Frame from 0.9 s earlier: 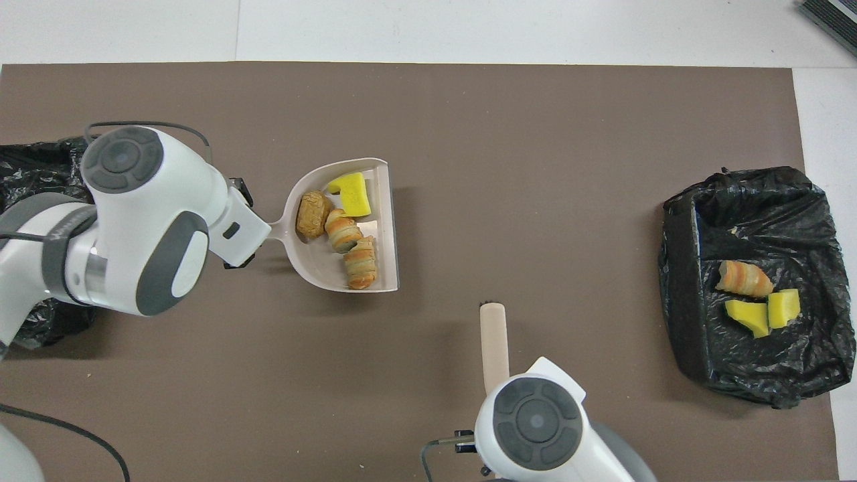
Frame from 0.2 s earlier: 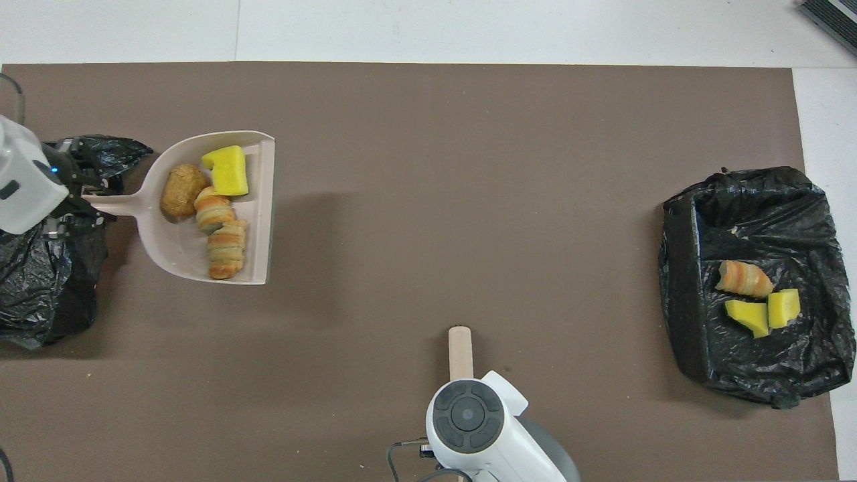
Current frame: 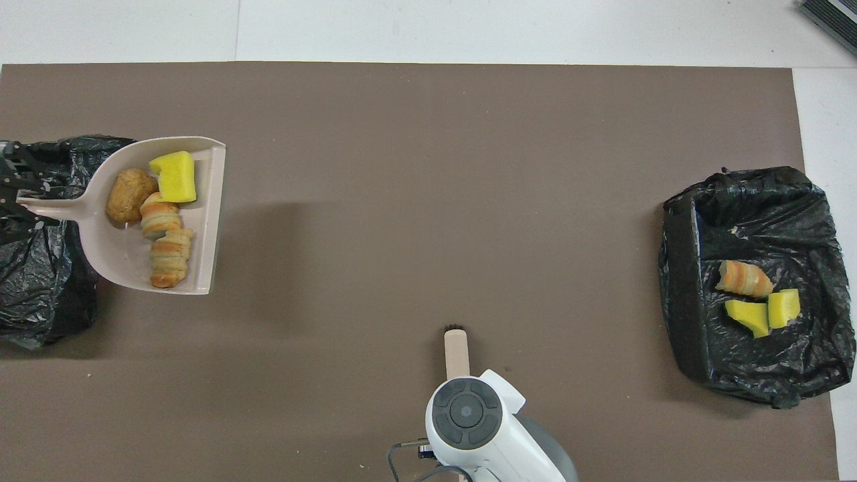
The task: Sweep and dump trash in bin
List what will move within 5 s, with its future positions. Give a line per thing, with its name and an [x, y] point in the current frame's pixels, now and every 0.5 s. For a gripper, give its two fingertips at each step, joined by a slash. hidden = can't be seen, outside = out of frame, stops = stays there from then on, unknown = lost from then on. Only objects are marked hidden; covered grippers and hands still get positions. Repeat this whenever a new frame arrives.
beige dustpan: [146, 214] [34, 236] [5, 238] hidden hidden hidden [45, 216] [141, 210] [268, 206] [345, 211] [394, 214]
yellow-green sponge piece: [174, 175] [52, 197] hidden [8, 186] [24, 172] [23, 174] hidden [23, 174] stops
brown bread nugget: [129, 195] [9, 218] hidden hidden [19, 231] [23, 228] hidden [23, 228] hidden [23, 228] [23, 228]
striped croissant piece: [161, 216] [40, 237] hidden [3, 240] [54, 224] [54, 224] hidden hidden hidden hidden [54, 224]
striped croissant piece: [170, 257] [56, 277] hidden [12, 273] [27, 277] [31, 277] [31, 277] [31, 277] hidden hidden [31, 277]
robot's left gripper: [51, 220]/[54, 200] outside outside outside outside outside outside [37, 246]/[29, 227] [205, 269]/[191, 256] [324, 278]/[306, 275] [390, 279]/[372, 277]
robot's right gripper: [474, 452]/[455, 453] [488, 423]/[434, 427] [509, 369]/[456, 377] [572, 285]/[514, 286] [667, 238]/[605, 226] [772, 222]/[701, 210] outside/[810, 215] outside/[808, 235] outside/[775, 236] outside/[781, 221] [856, 239]/[777, 231]

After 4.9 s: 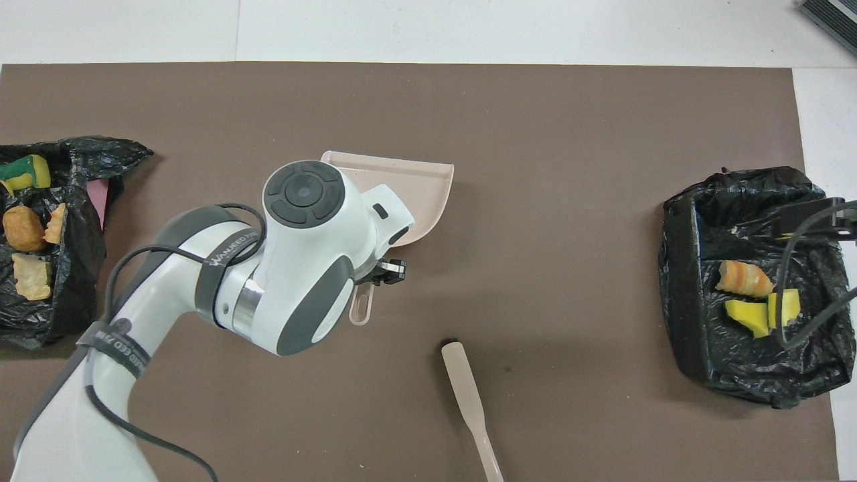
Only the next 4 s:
beige dustpan: [386, 212] [420, 222] [447, 230] stops
robot's left gripper: [379, 278]/[361, 276] [409, 283]/[392, 281] [446, 293]/[424, 289] [411, 249]/[359, 248] [307, 212]/[254, 215] [196, 193]/[140, 190] [140, 207]/[76, 203] [108, 210]/[37, 206] [90, 210]/[15, 207]
robot's right gripper: outside/[780, 229] [836, 241]/[756, 232] [845, 239]/[765, 231] [849, 239]/[769, 231] stops

